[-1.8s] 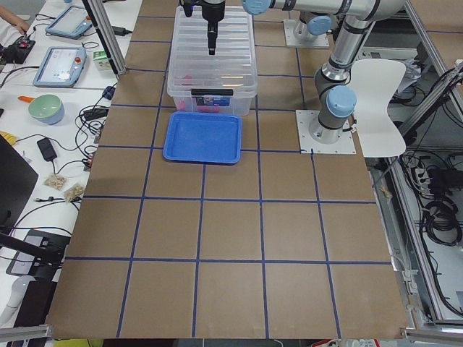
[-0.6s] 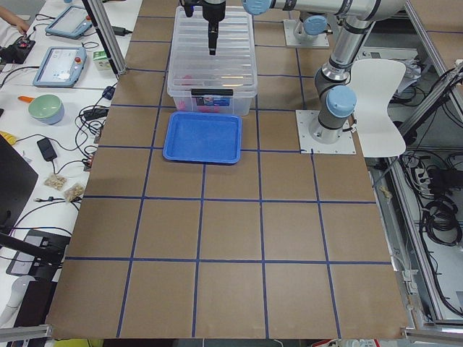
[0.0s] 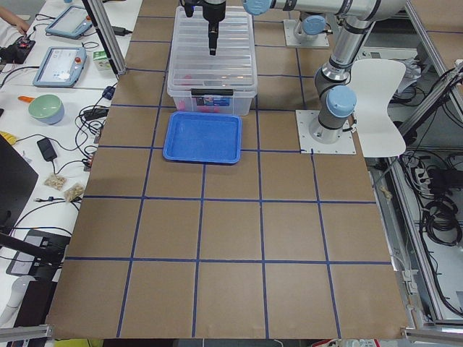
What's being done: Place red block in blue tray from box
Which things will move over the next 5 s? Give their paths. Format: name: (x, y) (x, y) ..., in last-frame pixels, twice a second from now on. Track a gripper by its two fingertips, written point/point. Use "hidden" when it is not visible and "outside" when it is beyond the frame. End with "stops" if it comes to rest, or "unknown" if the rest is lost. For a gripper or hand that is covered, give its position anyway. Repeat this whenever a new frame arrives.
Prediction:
clear plastic box lid: (213, 46) (213, 45) (213, 41) (213, 32) (214, 25) (214, 20) stops
robot's left gripper: (213, 56)/(214, 40) (213, 56)/(214, 41) (213, 56)/(214, 41) (213, 55)/(214, 40) (213, 56)/(214, 41) (211, 63)/(212, 48) (205, 77)/(209, 63) (202, 85)/(206, 71) (200, 92)/(204, 77) (200, 97)/(204, 83) (197, 99)/(201, 86)
robot's right gripper: (214, 8)/outside (213, 12)/(213, 2) (212, 6)/outside outside outside outside outside outside outside outside outside

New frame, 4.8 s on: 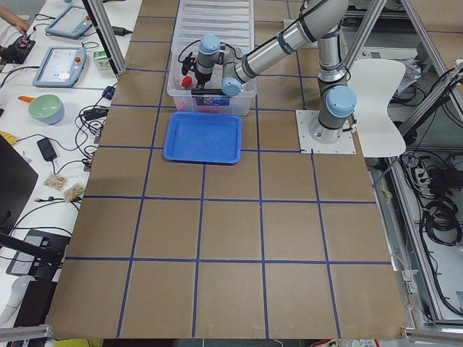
red block: hidden hidden hidden hidden (195, 87) (196, 84) (197, 79) (198, 87) (201, 117) (203, 135) (204, 136)
robot's left gripper: (198, 99)/(202, 85) (195, 101)/(200, 88) (195, 100)/(198, 92) (195, 98)/(197, 93) (193, 93)/(195, 88) (195, 85)/(197, 79) (198, 74)/(200, 68) (199, 97)/(199, 90) (202, 132)/(203, 125) (205, 139)/(206, 133) (205, 141)/(207, 131)

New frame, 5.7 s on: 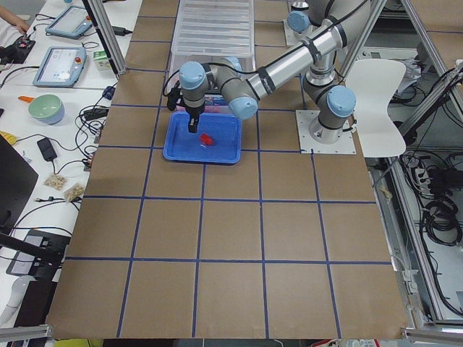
clear plastic box lid: (214, 20) (214, 26) (214, 33) (213, 42) (213, 45) stops
robot's left gripper: (194, 130)/(199, 113) (194, 88)/(199, 71) (203, 58)/(206, 44) stops
robot's right gripper: outside outside outside (212, 5)/outside (211, 8)/outside outside outside outside outside stops

